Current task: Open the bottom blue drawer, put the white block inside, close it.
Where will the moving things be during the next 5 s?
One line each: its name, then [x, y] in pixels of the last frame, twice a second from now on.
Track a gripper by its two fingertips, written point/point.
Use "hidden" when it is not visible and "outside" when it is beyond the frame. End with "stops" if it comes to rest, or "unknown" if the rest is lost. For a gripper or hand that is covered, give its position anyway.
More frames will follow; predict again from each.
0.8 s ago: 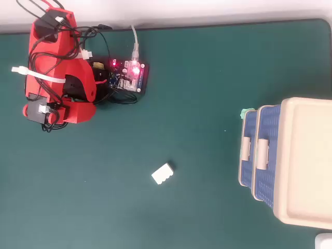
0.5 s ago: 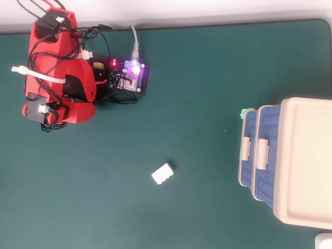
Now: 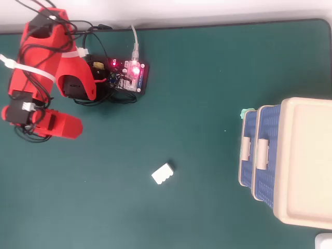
blue drawer with beige handle: [280, 153] [280, 153] [280, 153] [280, 153] [280, 153] [260, 151] [236, 149] [233, 149] stops
gripper: [58, 142]/[77, 144] [162, 143]/[177, 142] [216, 147]/[223, 143] [245, 148]/[249, 146] [253, 143]/[255, 142] [242, 141]/[243, 140] [203, 139]/[206, 140] [146, 143]/[156, 152] [147, 162]/[159, 175] [161, 172]/[172, 184] [161, 168]/[171, 180]

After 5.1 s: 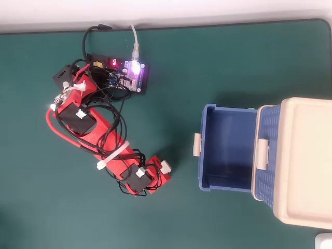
blue drawer with beige handle: [233, 149] [233, 149] [233, 149] [233, 149] [233, 149] [235, 148] [271, 152] [280, 153] stops
white block: [161, 170] hidden hidden hidden [237, 145] [238, 145] hidden hidden hidden hidden hidden
gripper: [161, 169]/[169, 178] [161, 178]/[169, 185] [226, 149]/[237, 148] [238, 145]/[258, 144] [173, 144]/[193, 142] [185, 157]/[202, 154] [235, 153]/[252, 149] [228, 153]/[247, 149] [85, 175]/[105, 178] [64, 131]/[81, 131] [73, 116]/[89, 117]

